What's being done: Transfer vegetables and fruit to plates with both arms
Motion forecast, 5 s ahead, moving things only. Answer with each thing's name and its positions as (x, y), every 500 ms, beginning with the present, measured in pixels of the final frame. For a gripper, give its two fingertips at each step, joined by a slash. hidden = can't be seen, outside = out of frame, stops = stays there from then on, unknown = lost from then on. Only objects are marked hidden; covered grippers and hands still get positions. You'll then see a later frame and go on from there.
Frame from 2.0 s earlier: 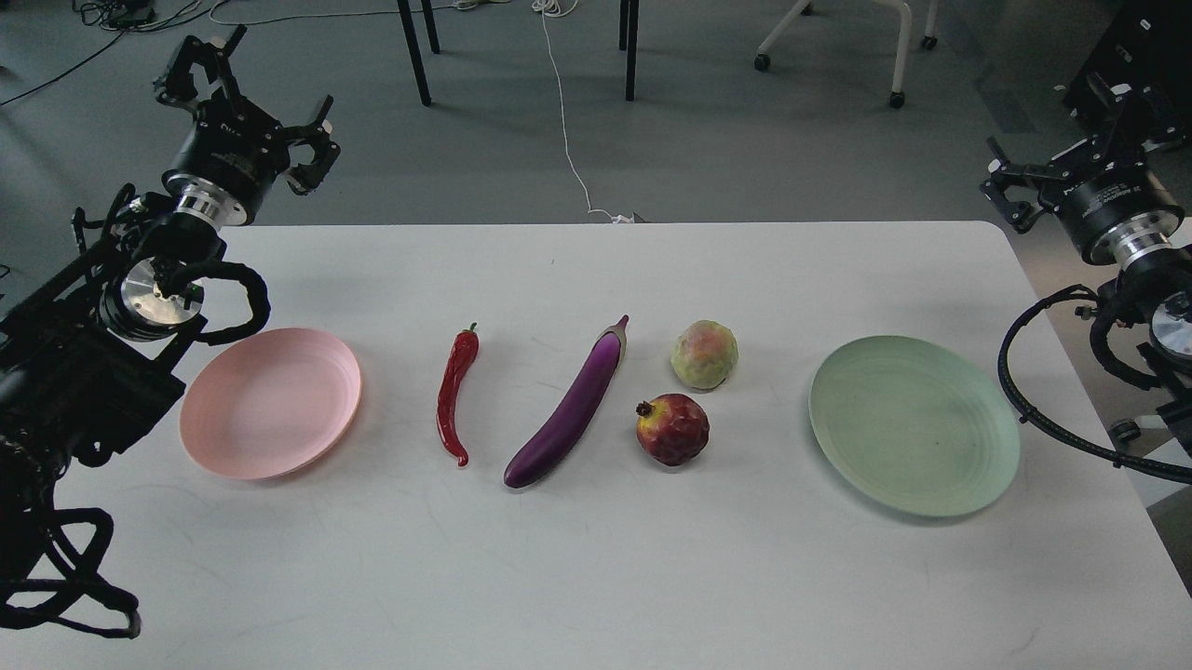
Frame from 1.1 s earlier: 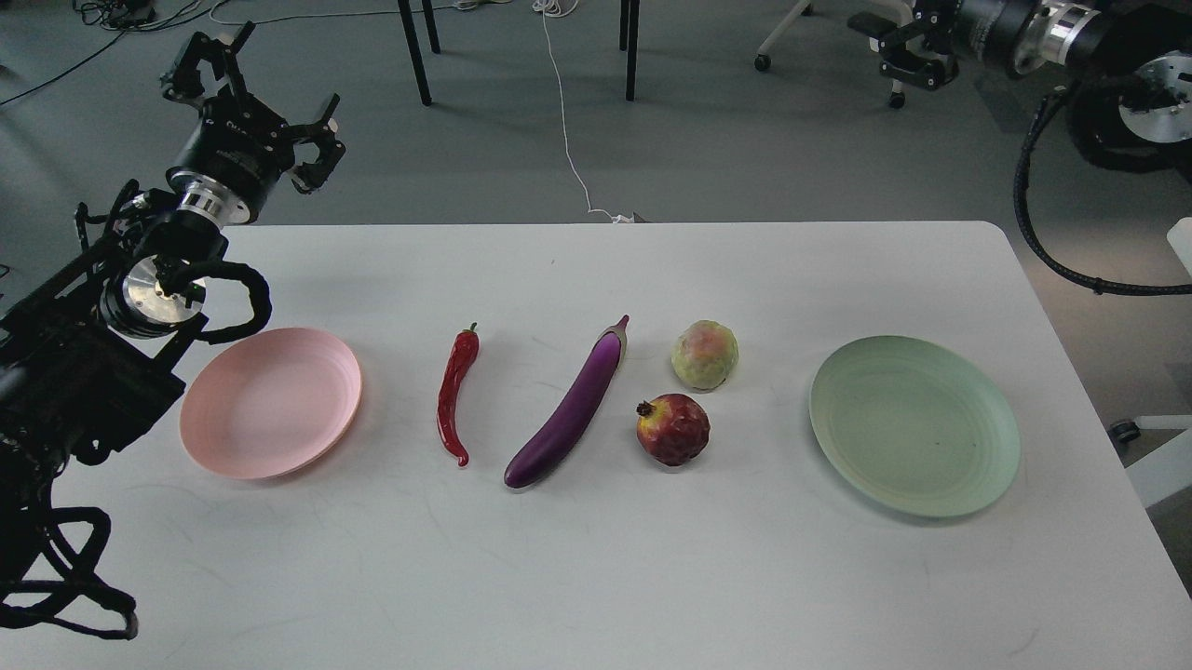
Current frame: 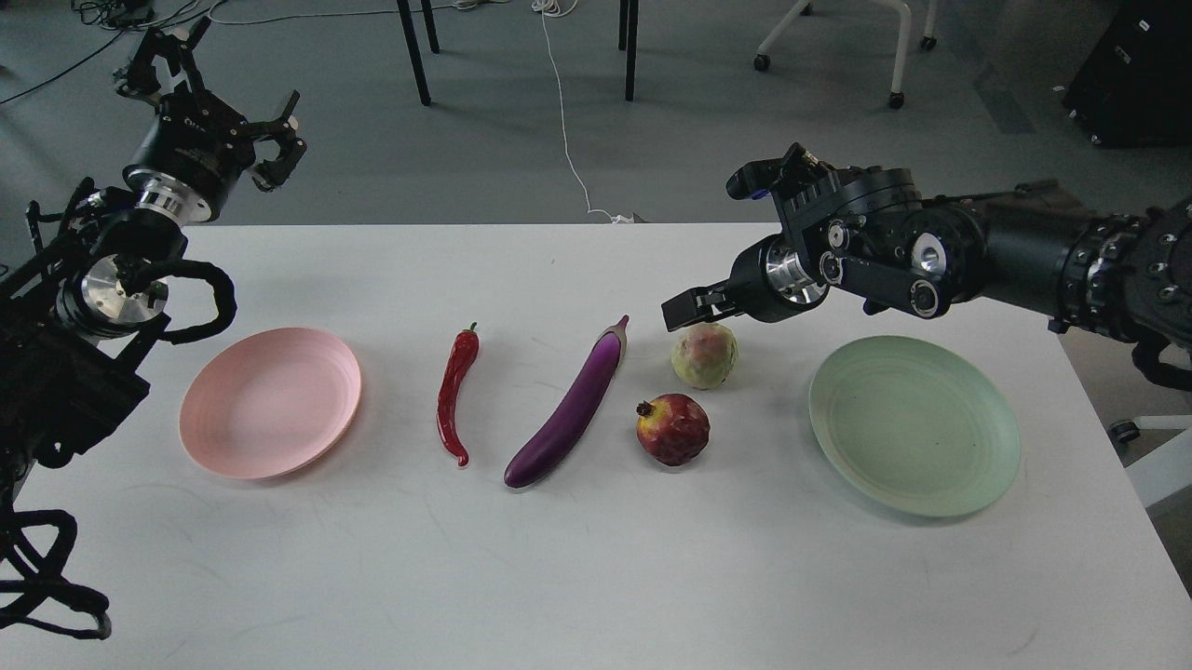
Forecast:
green-pink peach: (704, 354) (698, 357) (715, 356) (793, 296) (941, 389) (944, 402) stops
dark red pomegranate: (672, 428) (672, 428) (672, 428) (672, 428) (672, 428) (672, 428) (672, 428) (673, 426) (675, 412) (684, 397) (858, 368)
robot's left gripper: (208, 25)/(293, 91) (211, 29)/(295, 94) (202, 32)/(286, 97) (201, 30)/(285, 96) (202, 32)/(286, 98) (195, 31)/(280, 96) (182, 27)/(268, 94) (172, 25)/(259, 92) (167, 44)/(253, 109) stops
robot's right gripper: (671, 323)/(732, 311) (662, 346)/(723, 332) (696, 362)/(731, 352) (757, 293)/(795, 286) (915, 386)/(960, 379) (904, 380)/(974, 369) (710, 370)/(771, 345) (633, 432)/(688, 396) (650, 440)/(697, 405) (660, 409)/(693, 385) (839, 384)/(873, 357)

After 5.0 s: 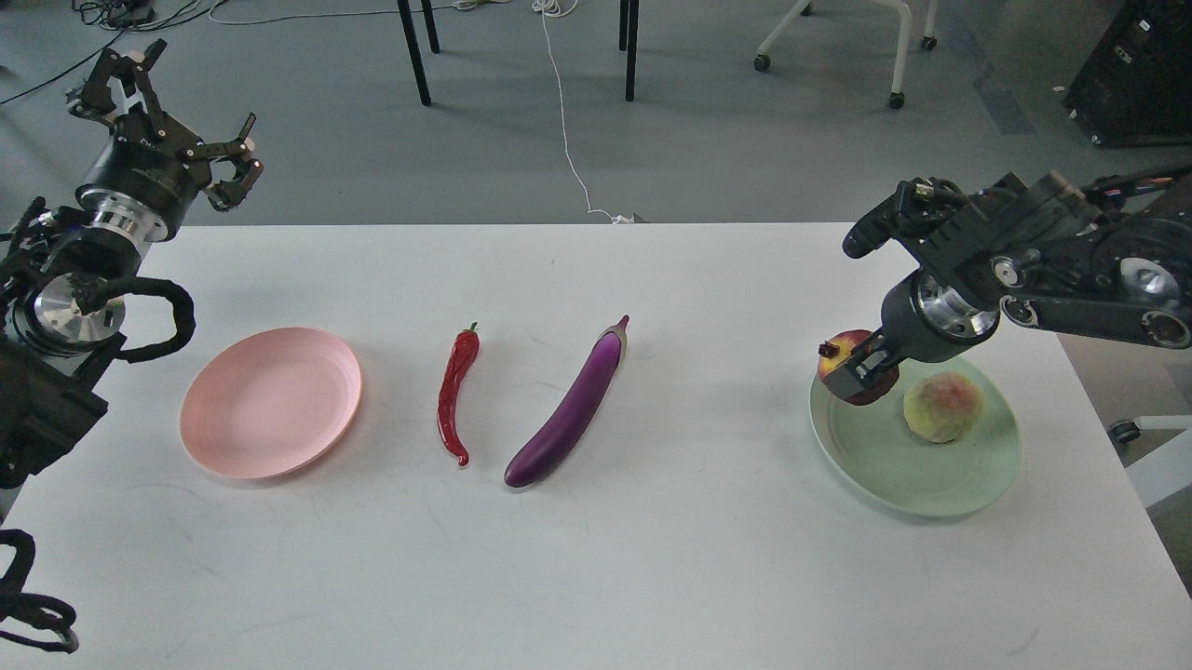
dark red pomegranate: (857, 367) (896, 417) (871, 418) stops
purple eggplant: (572, 406) (572, 406) (572, 406) (572, 406) (572, 406) (572, 406) (572, 406) (563, 400) (539, 350) (323, 359) (268, 381)
robot's left gripper: (164, 47)/(249, 112) (167, 47)/(252, 112) (168, 47)/(253, 112) (322, 55)/(350, 136) (587, 229)/(539, 245) (608, 411)/(562, 364) (596, 418)/(555, 377) (577, 416)/(565, 404) (554, 365)/(545, 358) (350, 355)/(340, 349) (296, 390)/(262, 374)
robot's right gripper: (832, 381)/(866, 355) (870, 438)/(924, 399) (840, 370)/(900, 339) (814, 94)/(861, 134) outside/(930, 64) (1056, 138)/(983, 208) (1041, 187)/(972, 251) (1028, 190)/(960, 253) stops

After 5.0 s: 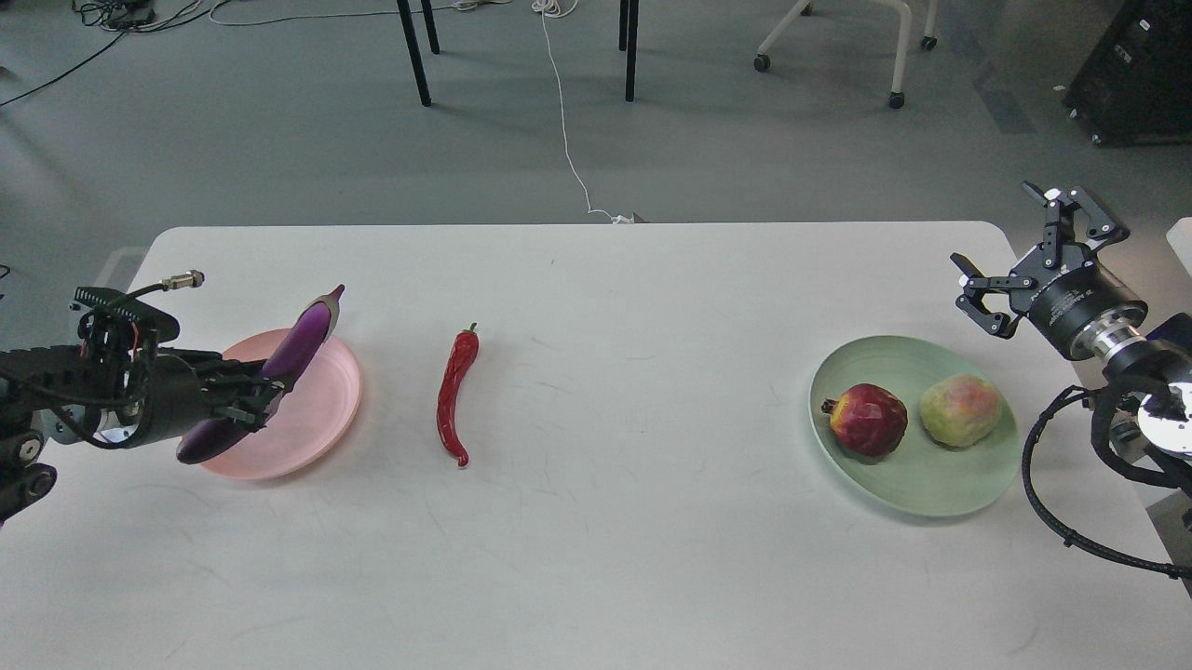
red chili pepper: (454, 393) (454, 393) (454, 393) (454, 393) (454, 393) (454, 393) (451, 380) (274, 345) (214, 365) (248, 379) (250, 380)
robot's left gripper: (295, 392)/(261, 376) (300, 394)/(257, 374) (434, 326)/(396, 301) (500, 379)/(466, 350) (474, 403)/(440, 375) (459, 404)/(445, 392) (452, 388)/(448, 384) (279, 318)/(272, 314) (223, 374)/(192, 363) (275, 301)/(209, 294) (304, 52)/(307, 125)
robot's right gripper: (1024, 187)/(958, 252) (1022, 190)/(957, 254) (1026, 193)/(961, 258) (1038, 199)/(972, 264) (1036, 204)/(971, 268) (1036, 199)/(970, 263) (1040, 200)/(973, 264) (1059, 197)/(991, 262) (1061, 203)/(993, 267) (1073, 194)/(1004, 258) (1136, 104)/(1043, 165)

